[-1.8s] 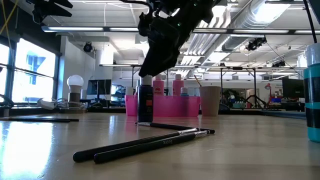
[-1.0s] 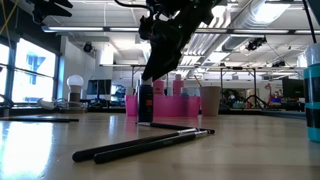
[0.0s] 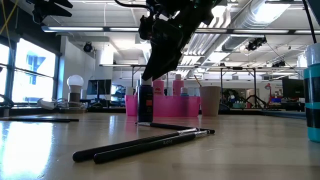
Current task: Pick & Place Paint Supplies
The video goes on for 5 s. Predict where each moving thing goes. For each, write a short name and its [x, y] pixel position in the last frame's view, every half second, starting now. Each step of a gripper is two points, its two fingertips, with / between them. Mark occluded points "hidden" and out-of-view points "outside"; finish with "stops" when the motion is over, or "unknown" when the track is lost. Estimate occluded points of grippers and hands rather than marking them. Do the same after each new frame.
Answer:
dark blue paint bottle with white cap: [146, 100] [144, 100] [142, 100] [142, 100] [142, 100] [142, 100] [141, 94] [146, 66] [158, 55] [162, 64] [163, 82]
robot's right gripper: [144, 77]/[146, 82] [143, 78]/[144, 80] [141, 76]/[143, 79] [141, 76]/[143, 78] [141, 76]/[143, 79] [141, 76]/[143, 79] [142, 73]/[144, 76] [148, 44]/[150, 47] [160, 39]/[163, 41] [163, 49]/[166, 52] [160, 74]/[163, 75]

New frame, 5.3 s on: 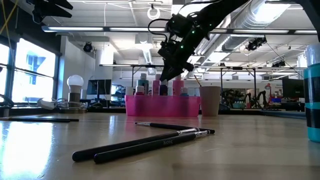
dark blue paint bottle with white cap: [163, 93] [164, 97] [165, 100] stops
robot's left gripper: [72, 17]/[73, 10] [72, 17]/[73, 10] [72, 17]/[73, 10] [72, 17]/[73, 10] [71, 19]/[72, 12] [71, 19]/[72, 12] [71, 19]/[72, 12] [71, 19]/[72, 12] [72, 17]/[72, 9] [72, 18]/[73, 10] outside
robot's right gripper: [161, 79]/[164, 80] [162, 85]/[165, 86] [163, 86]/[166, 87] [163, 86]/[167, 87] [163, 84]/[168, 85] [162, 49]/[166, 53] outside outside outside stops

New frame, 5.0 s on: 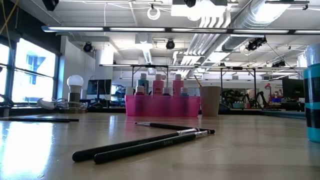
thin black paintbrush: [175, 127] [175, 127] [175, 127] [175, 127] [175, 127] [175, 127] [175, 127] [175, 127] [178, 127] [185, 126] [194, 125]
robot's left gripper: outside outside outside outside outside outside [66, 1]/outside stops
robot's right gripper: outside outside outside outside outside [147, 28]/[147, 29] [162, 54]/[162, 54] [153, 91]/[153, 91] [159, 119]/[159, 119] [163, 124]/[163, 124] [168, 125]/[168, 125]

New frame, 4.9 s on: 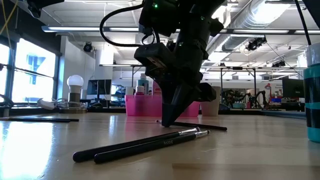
thin black paintbrush: [193, 125] [200, 124] [208, 124] [215, 123] [221, 123] [226, 122] [231, 122] [237, 122] [243, 122] [250, 121] [249, 121]
robot's right gripper: [168, 126]/[168, 126] [167, 124]/[167, 124] [171, 125]/[171, 125] [172, 123]/[172, 123] [177, 91]/[177, 91] [200, 89]/[200, 89] [209, 83]/[209, 83] [212, 89]/[212, 89] [208, 91]/[215, 94] [215, 109]/[222, 110] [228, 115]/[234, 115]

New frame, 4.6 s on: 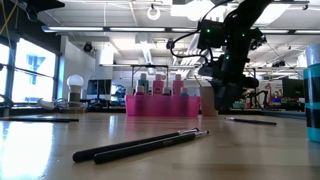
thin black paintbrush: [251, 121] [249, 121] [248, 121] [250, 121] [249, 121] [249, 121] [250, 120] [244, 118] [231, 114] [211, 94] [204, 76]
robot's left gripper: [67, 7]/outside [67, 7]/outside [67, 7]/outside [67, 7]/outside [66, 8]/[66, 1] [66, 10]/[66, 2] [65, 12]/[65, 5] stops
robot's right gripper: [217, 110]/[224, 111] [228, 115]/[234, 115] [220, 113]/[227, 114] [221, 118]/[228, 118] [220, 122]/[226, 122] [221, 122]/[221, 122] [222, 122]/[222, 122] [217, 115]/[217, 115] [205, 110]/[205, 110] [202, 76]/[202, 76] [209, 52]/[209, 52]

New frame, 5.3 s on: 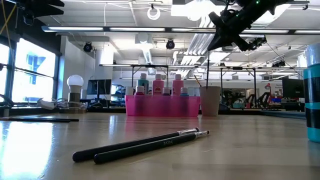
thin black paintbrush: [208, 70] [208, 67] [214, 82] [210, 96] stops
robot's left gripper: [65, 14]/[66, 7] [65, 14]/[66, 7] [65, 14]/[66, 8] [65, 14]/[66, 8] [65, 15]/[66, 8] [65, 15]/[66, 8] [65, 15]/[66, 7] [65, 9]/outside outside [57, 9]/outside [56, 19]/[55, 11]
robot's right gripper: [208, 49]/[208, 49] [208, 47]/[208, 47] [211, 63]/[211, 63] [209, 75]/[209, 75] [196, 35]/[196, 35] [188, 18]/[188, 18] [183, 26]/[183, 26] [183, 20]/[183, 20] outside outside outside

